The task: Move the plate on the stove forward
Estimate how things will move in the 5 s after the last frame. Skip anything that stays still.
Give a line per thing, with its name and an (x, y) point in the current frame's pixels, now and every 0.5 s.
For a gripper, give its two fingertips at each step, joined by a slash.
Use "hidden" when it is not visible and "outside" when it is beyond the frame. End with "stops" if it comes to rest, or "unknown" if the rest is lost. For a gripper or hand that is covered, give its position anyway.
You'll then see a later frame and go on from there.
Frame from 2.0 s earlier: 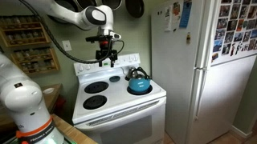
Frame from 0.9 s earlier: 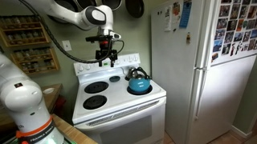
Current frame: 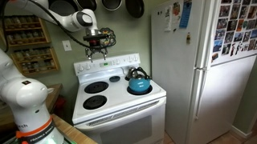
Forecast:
gripper: (105, 60)/(93, 62) (104, 60)/(93, 62) (104, 60)/(93, 62) (100, 62)/(89, 64) (102, 62)/(92, 64) (104, 63)/(95, 65) (108, 68)/(99, 69) (109, 70)/(101, 71) (109, 67)/(100, 69) (108, 70)/(101, 73) (111, 74)/(104, 77)

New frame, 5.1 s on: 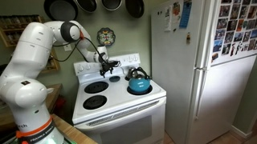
small dark teal plate: (115, 79) (115, 79) (115, 79) (115, 79) (115, 79) (116, 79) (115, 80) (115, 82) (114, 84) (114, 87) (115, 89)
gripper: (111, 74)/(105, 78) (113, 77)/(106, 81) (113, 78)/(108, 81) (113, 79)/(110, 81) (112, 79)/(112, 80) (112, 78)/(112, 78) (110, 80)/(109, 80) (110, 80)/(109, 81) (108, 83)/(108, 83) (109, 86)/(108, 86) (110, 86)/(109, 86)

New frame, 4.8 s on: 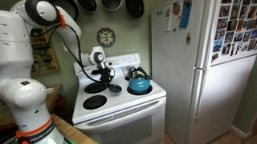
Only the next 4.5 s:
small dark teal plate: (115, 88) (116, 90) (116, 91) (118, 93) (119, 94) (120, 95) stops
gripper: (110, 86)/(109, 86) (110, 86)/(109, 87) (111, 89)/(110, 89) (113, 91)/(113, 91) (114, 92)/(114, 92) (116, 93)/(115, 93) (117, 93)/(116, 93) (119, 91)/(114, 92) (116, 82)/(109, 84) (111, 76)/(102, 78)

